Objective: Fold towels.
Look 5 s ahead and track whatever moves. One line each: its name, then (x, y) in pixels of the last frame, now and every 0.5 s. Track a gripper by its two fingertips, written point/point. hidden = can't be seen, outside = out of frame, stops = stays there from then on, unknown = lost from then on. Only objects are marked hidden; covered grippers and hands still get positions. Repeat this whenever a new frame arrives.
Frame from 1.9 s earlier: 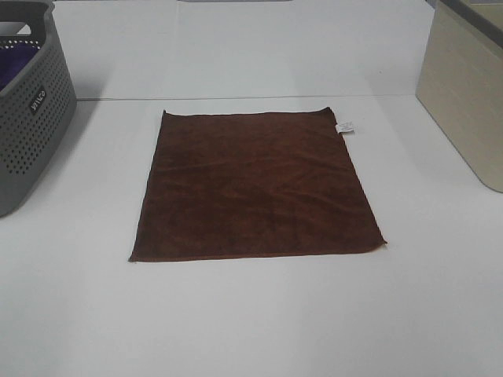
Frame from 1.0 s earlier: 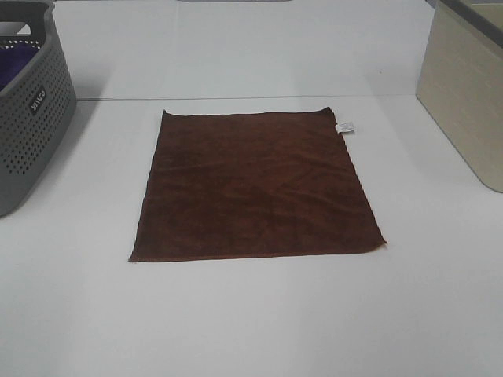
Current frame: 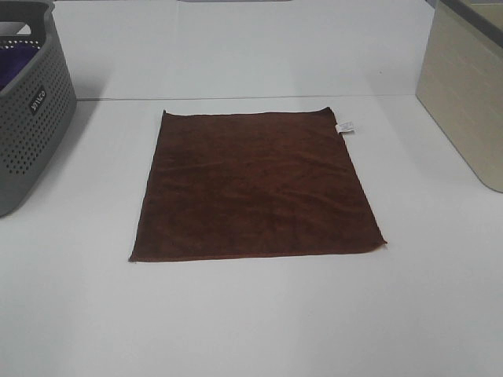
left gripper: outside outside outside outside outside outside outside (48, 199)/(15, 224) (127, 205)/(91, 229) (147, 205)/(115, 231) (183, 210)/(155, 234)
right gripper: outside outside outside outside outside outside outside (444, 168)/(483, 181) (391, 181)/(418, 196) (381, 188)/(413, 209) (344, 195)/(374, 215)

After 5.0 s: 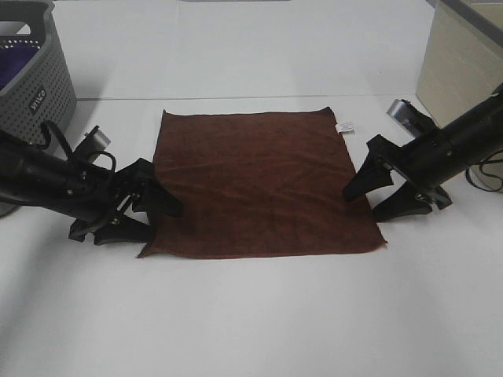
brown towel: (256, 187) (254, 188) (252, 208) (250, 210) (251, 184) (249, 176) (248, 173) (248, 174) (238, 174) (219, 173) (207, 169)
left gripper: (183, 210)/(155, 234) (174, 230)/(165, 239) (158, 266)/(154, 271) (150, 255)/(147, 260) (162, 182)/(158, 186) (177, 158)/(173, 163) (181, 151)/(166, 157) (176, 157)/(142, 168) (163, 157)/(131, 168) (142, 153)/(131, 158) (149, 131)/(145, 135)
right gripper: (344, 195)/(374, 215) (342, 212)/(352, 220) (352, 239)/(356, 244) (354, 227)/(357, 232) (344, 154)/(347, 159) (332, 143)/(336, 147) (327, 139)/(342, 146) (327, 141)/(362, 156) (327, 143)/(371, 160) stops

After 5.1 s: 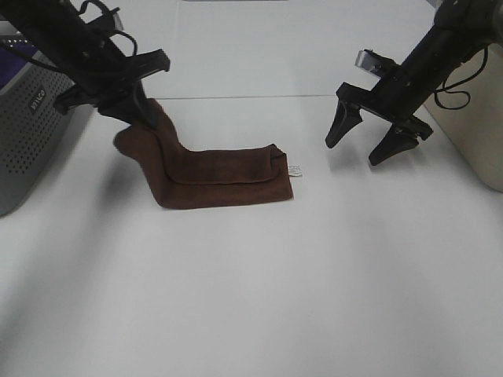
brown towel: (204, 168) (229, 172) (231, 175) (231, 175) (231, 175) (232, 176) (235, 175) (240, 175) stops
left gripper: (155, 123)/(151, 126) (243, 133)/(222, 142) (263, 91)/(223, 120) (197, 40)/(161, 69) (174, 49)/(140, 79) (168, 43)/(131, 72) (156, 29)/(116, 54) outside outside outside outside
right gripper: (328, 145)/(372, 162) (328, 145)/(372, 163) (303, 128)/(342, 154) (232, 113)/(265, 147) (197, 142)/(229, 171) (225, 143)/(255, 171) (244, 131)/(274, 156) (277, 91)/(314, 112) (341, 75)/(395, 83) (377, 100)/(440, 105) outside

